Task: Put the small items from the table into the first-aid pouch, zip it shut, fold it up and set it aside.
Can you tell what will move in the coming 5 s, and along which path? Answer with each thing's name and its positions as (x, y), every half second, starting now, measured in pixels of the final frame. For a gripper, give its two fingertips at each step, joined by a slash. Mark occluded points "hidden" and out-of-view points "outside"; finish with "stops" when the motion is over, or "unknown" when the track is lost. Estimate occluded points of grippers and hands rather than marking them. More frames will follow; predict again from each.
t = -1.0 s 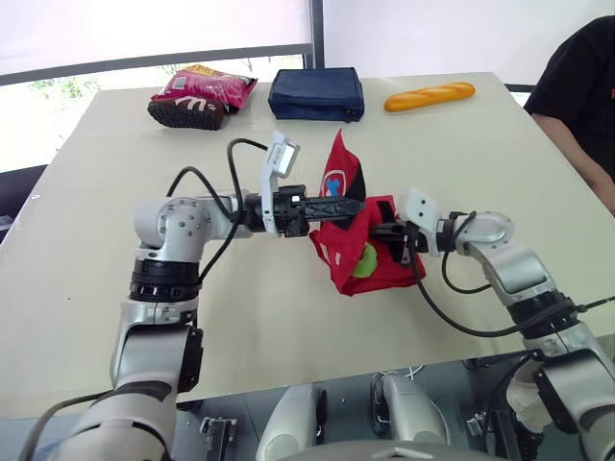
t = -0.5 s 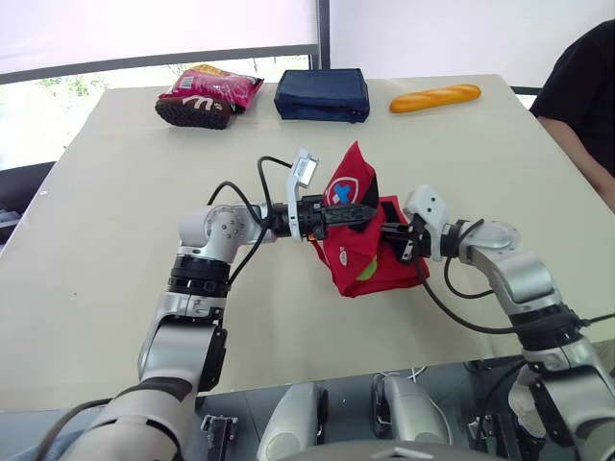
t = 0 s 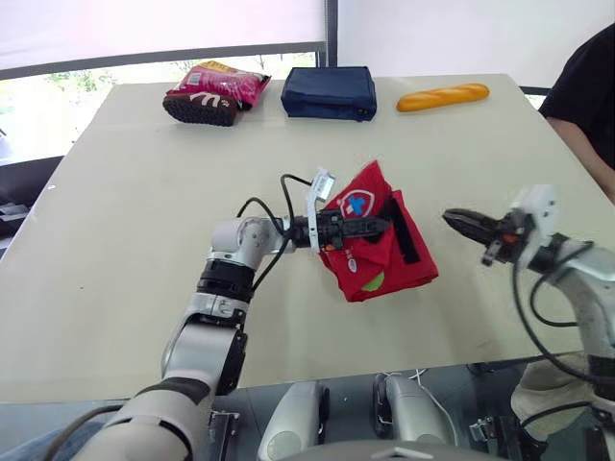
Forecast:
red first-aid pouch: (378, 239) (380, 240) (383, 242) (381, 245) (379, 244) (385, 242) (382, 243) (376, 244) (368, 245) (473, 164) (484, 166)
small green item: (371, 276) (372, 277) (373, 279) (371, 283) (370, 284) (380, 273) (377, 276) (370, 283) (360, 288) (436, 174) (446, 169)
left gripper: (390, 223)/(389, 227) (396, 232)/(395, 238) (402, 241)/(401, 249) (401, 243)/(402, 253) (388, 248)/(390, 266) (369, 250)/(373, 284) (327, 226)/(334, 268) (279, 195)/(289, 245) (291, 186)/(302, 241) (303, 150)/(319, 206) (281, 177)/(304, 217)
right gripper: (445, 210)/(442, 216) (444, 199)/(439, 208) (442, 189)/(436, 200) (411, 238)/(408, 245) (416, 214)/(416, 218) (395, 203)/(395, 207) (406, 212)/(400, 222) (429, 224)/(414, 241) (396, 255)/(394, 259) (487, 178)/(482, 182) (523, 213)/(496, 224)

